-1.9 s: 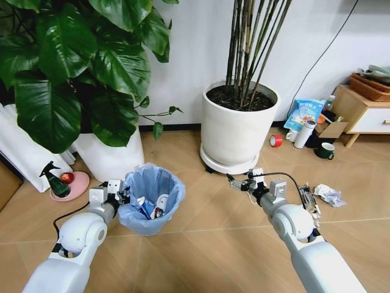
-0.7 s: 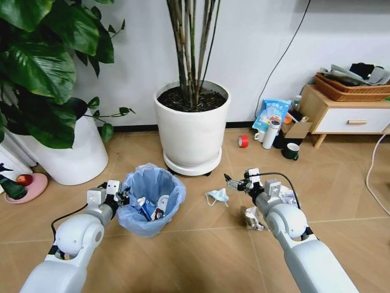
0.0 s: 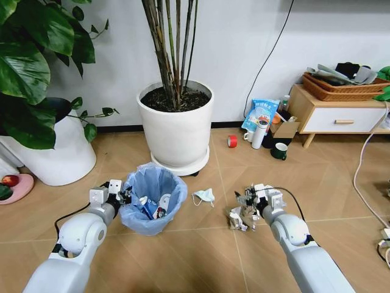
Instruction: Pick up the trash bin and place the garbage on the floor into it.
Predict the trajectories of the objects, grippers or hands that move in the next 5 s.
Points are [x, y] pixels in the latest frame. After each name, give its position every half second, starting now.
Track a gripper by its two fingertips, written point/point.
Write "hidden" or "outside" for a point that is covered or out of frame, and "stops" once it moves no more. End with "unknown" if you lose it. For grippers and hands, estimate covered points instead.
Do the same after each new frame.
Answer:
trash bin with blue liner: [153, 200] [154, 201] [157, 202] [158, 203] [157, 203] [158, 202] [166, 194] [167, 192] [165, 188] [154, 187] [148, 188]
crumpled paper ball: [241, 219] [240, 219] [234, 219] [234, 218] [235, 210] [230, 190] [203, 154] [175, 165] [169, 183] [156, 188] [149, 189]
robot's left gripper: [131, 188]/[131, 188] [132, 189]/[132, 189] [137, 189]/[137, 189] [137, 189]/[137, 189] [136, 190]/[136, 190] [136, 190]/[137, 190] [148, 180]/[148, 180] [151, 177]/[151, 177] [149, 175]/[149, 175] [134, 176]/[134, 176] [123, 174]/[123, 174]
robot's right gripper: [254, 190]/[236, 194] [249, 208]/[233, 212] [247, 215]/[232, 219] [243, 215]/[235, 217] [240, 208]/[240, 208] [241, 184]/[241, 184] [212, 139]/[212, 139] [176, 153]/[176, 154] [175, 162]/[166, 166] [218, 154]/[200, 158] [223, 182]/[208, 187]

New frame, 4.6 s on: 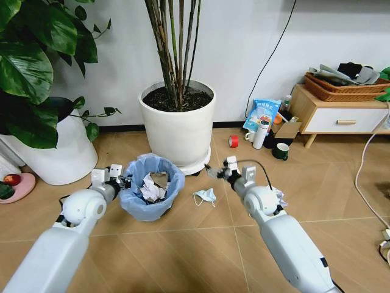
trash bin with blue liner: [152, 187] [147, 189] [142, 190] [143, 190] [143, 184] [146, 184] [148, 186] [152, 188] [159, 185] [166, 182] [166, 181]
crumpled paper ball: [152, 189] [148, 189] [144, 190] [145, 191] [146, 185] [148, 185] [151, 188] [155, 189] [162, 187] [169, 184] [169, 183]
light blue face mask: [205, 196] [205, 196] [204, 196] [203, 197] [203, 197] [206, 190] [211, 182] [211, 173] [195, 165] [179, 158] [159, 162]
robot's left gripper: [131, 176]/[132, 176] [120, 176]/[120, 176] [117, 176]/[118, 176] [120, 177]/[121, 177] [121, 171]/[121, 171] [123, 171]/[123, 171] [125, 173]/[125, 173] [131, 177]/[131, 177] [142, 175]/[142, 175] [150, 171]/[150, 171] [149, 169]/[149, 169]
robot's right gripper: [224, 161]/[206, 164] [219, 183]/[204, 188] [211, 190]/[197, 195] [212, 192]/[197, 197] [212, 193]/[200, 198] [208, 197]/[203, 198] [211, 194]/[211, 194] [218, 170]/[218, 170] [206, 134]/[206, 134] [191, 141]/[191, 141] [172, 160]/[169, 162]

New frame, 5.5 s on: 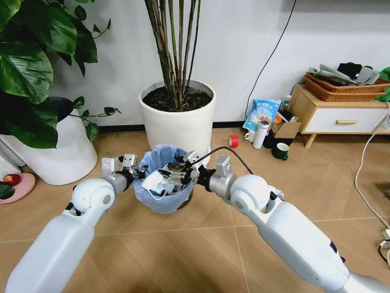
trash bin with blue liner: [165, 179] [164, 180] [162, 180] [160, 179] [159, 182] [160, 183] [160, 183] [160, 182] [158, 183] [157, 185] [168, 184]
crumpled paper ball: [167, 181] [166, 181] [164, 180] [161, 179] [159, 182] [160, 183] [160, 183] [159, 183] [157, 183] [157, 185] [166, 184]
light blue face mask: [155, 182] [172, 155] [166, 179] [167, 186] [166, 191] [167, 192] [168, 192] [167, 192] [165, 193] [165, 195] [174, 194]
black and white wrapper: hidden [253, 201] [253, 201] [253, 201] [253, 201] [253, 201] [253, 201] [253, 200] [251, 187] [243, 158] [223, 125]
robot's left gripper: [147, 167]/[148, 167] [144, 168]/[144, 168] [143, 168]/[143, 168] [140, 168]/[140, 168] [137, 170]/[137, 170] [139, 171]/[140, 171] [140, 170]/[140, 170] [139, 170]/[139, 170] [137, 170]/[137, 170] [135, 173]/[135, 173] [150, 171]/[150, 171]
robot's right gripper: [174, 159]/[161, 170] [194, 134]/[175, 143] [194, 132]/[175, 140] [234, 136]/[215, 139] [257, 180]/[239, 179] [266, 201]/[249, 200] [261, 203]/[246, 202] [256, 203]/[250, 203] [256, 199]/[256, 199] [244, 162]/[244, 162] [224, 132]/[224, 132]

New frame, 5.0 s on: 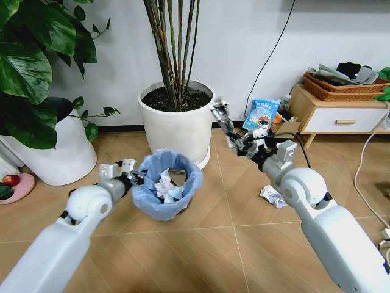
trash bin with blue liner: [167, 185] [183, 177] [183, 174] [182, 173] [172, 177] [168, 179] [169, 179] [169, 179] [169, 179] stops
crumpled paper ball: [165, 184] [182, 177] [183, 174] [180, 176] [169, 180] [166, 182] [166, 182] stops
light blue face mask: [173, 194] [189, 186] [191, 182] [186, 183] [175, 188] [171, 190] [172, 191] [172, 191] [172, 192] stops
black and white wrapper: [225, 124] [189, 134] [188, 141] [184, 166] [174, 171] [171, 173] [171, 174] [171, 174] [171, 174] stops
crumpled white paper: [274, 196] hidden hidden hidden [274, 196] [274, 196] [274, 196] [272, 195] [268, 195] [263, 180] [257, 158]
robot's left gripper: [148, 171]/[148, 171] [165, 162]/[165, 162] [166, 159]/[166, 159] [163, 159]/[163, 159] [153, 163]/[153, 163] [148, 165]/[148, 165] [149, 165]/[149, 165] [149, 165]/[149, 165] [149, 165]/[149, 165] [148, 165]/[149, 165] [147, 168]/[147, 168]
robot's right gripper: [227, 133]/[227, 133] [193, 144]/[193, 144] [193, 145]/[186, 149] [209, 133]/[191, 141] [260, 148]/[242, 150] [276, 175]/[258, 175] [285, 189]/[267, 188] [281, 197]/[265, 195] [275, 199]/[269, 198] [272, 199]/[272, 199] [270, 177]/[270, 177]

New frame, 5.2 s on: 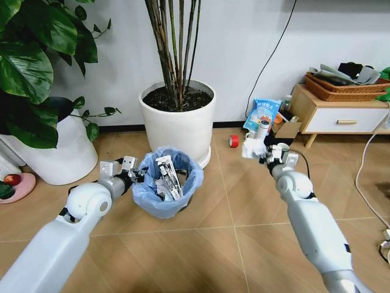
trash bin with blue liner: [168, 183] [169, 180] [170, 178] [166, 179] [153, 182] [140, 186] [132, 191] [129, 197] [127, 203] stops
black and white wrapper: [169, 178] [171, 175] [172, 173] [167, 173] [153, 176] [139, 178] [130, 182] [127, 188] [124, 193] stops
crumpled white paper: [255, 148] [220, 153] [184, 158] [160, 165] [150, 176] [141, 187] [134, 197] [132, 204] [130, 211] stops
robot's left gripper: [147, 169]/[147, 169] [151, 170]/[151, 170] [153, 165]/[153, 165] [153, 162]/[153, 162] [149, 164]/[149, 164] [125, 169]/[125, 169] [99, 187]/[99, 187] [101, 194]/[101, 194] stops
robot's right gripper: [263, 155]/[263, 155] [215, 132]/[215, 132] [176, 151]/[175, 151] [186, 149]/[176, 154] [217, 134]/[197, 141] [256, 148]/[234, 153] [281, 162]/[256, 165] [284, 166]/[257, 169] [275, 170]/[249, 174] [270, 173]/[244, 177] [268, 173]/[243, 177]

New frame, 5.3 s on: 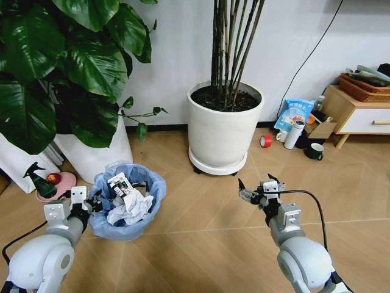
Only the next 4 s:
crumpled white paper: [131, 208] [130, 208] [131, 208] [132, 209] [135, 211] [134, 207] [132, 206] [135, 203] [139, 200]
robot's right gripper: [266, 175]/[241, 179] [267, 176]/[241, 181] [266, 175]/[241, 180] [266, 177]/[241, 181] [265, 176]/[239, 181] [265, 178]/[240, 183] [264, 173]/[240, 178] [266, 173]/[243, 176] [263, 164]/[240, 168]

